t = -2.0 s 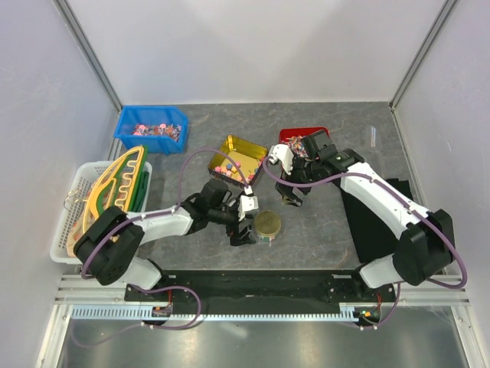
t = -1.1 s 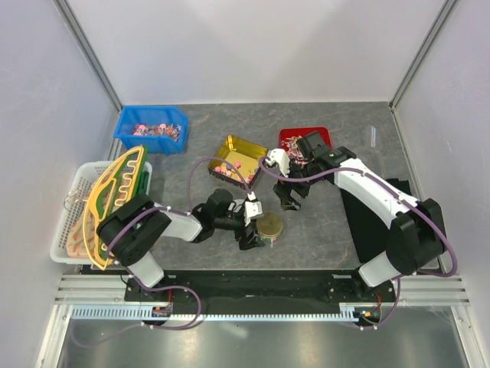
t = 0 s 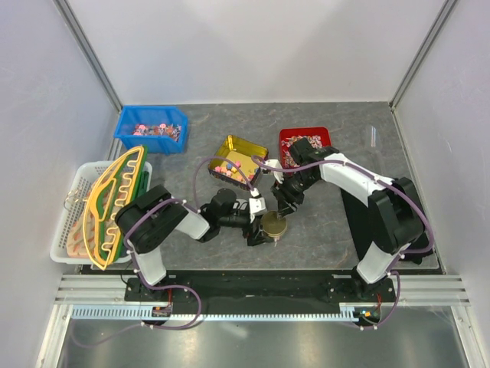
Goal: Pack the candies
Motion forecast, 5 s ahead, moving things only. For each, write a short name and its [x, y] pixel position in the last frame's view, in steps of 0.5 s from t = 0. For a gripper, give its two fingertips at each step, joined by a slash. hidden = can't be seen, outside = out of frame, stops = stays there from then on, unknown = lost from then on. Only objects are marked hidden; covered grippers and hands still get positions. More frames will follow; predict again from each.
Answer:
clear jar with gold lid: [274, 227] [276, 226] [278, 226] [279, 226] [280, 226] [281, 227] [282, 228] [281, 221] [280, 215] stops
robot's left gripper: [270, 219]/[273, 239] [273, 216]/[276, 237] [273, 217]/[277, 237] [274, 217]/[277, 237] [276, 217]/[278, 237] [277, 218]/[279, 238] [278, 218]/[281, 238] [276, 212]/[281, 232] [274, 208]/[280, 226] stops
robot's right gripper: [278, 217]/[281, 209] [276, 215]/[279, 208] [277, 214]/[279, 208] [279, 214]/[281, 210] [281, 215]/[282, 211] [284, 216]/[285, 213] [287, 217]/[288, 214] [294, 222]/[294, 219] [281, 210]/[283, 205] [274, 202]/[275, 198] [281, 197]/[282, 194]

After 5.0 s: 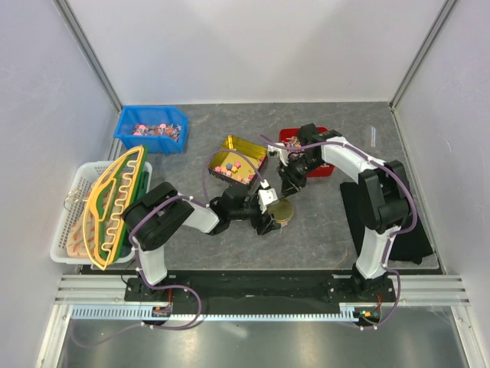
robot's right gripper: [281, 197]/[282, 194] [280, 199]/[281, 198] [285, 201]/[285, 201] [290, 204]/[290, 204] [297, 217]/[297, 216] [284, 196]/[286, 192] [278, 200]/[279, 198] [282, 200]/[282, 199] [290, 204]/[291, 204] [294, 212]/[295, 211] [282, 191]/[283, 189]

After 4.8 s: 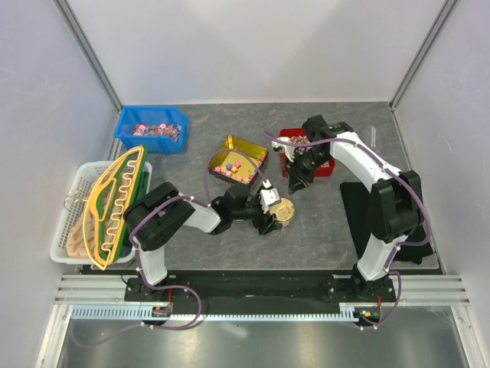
robot's left gripper: [275, 207]/[281, 225] [275, 207]/[281, 225] [275, 207]/[281, 225] [276, 208]/[282, 227] [276, 208]/[282, 227] [277, 209]/[282, 228] [276, 209]/[282, 228] [273, 203]/[281, 221] [272, 202]/[280, 220] [270, 203]/[279, 224] [265, 207]/[267, 231]
robot's right gripper: [289, 193]/[290, 191] [277, 197]/[278, 194] [276, 200]/[277, 198] [281, 200]/[281, 200] [287, 202]/[287, 202] [288, 204]/[288, 204] [288, 205]/[288, 205] [283, 203]/[287, 193] [285, 184]/[300, 171] [291, 168]/[308, 154] [296, 167]/[314, 153]

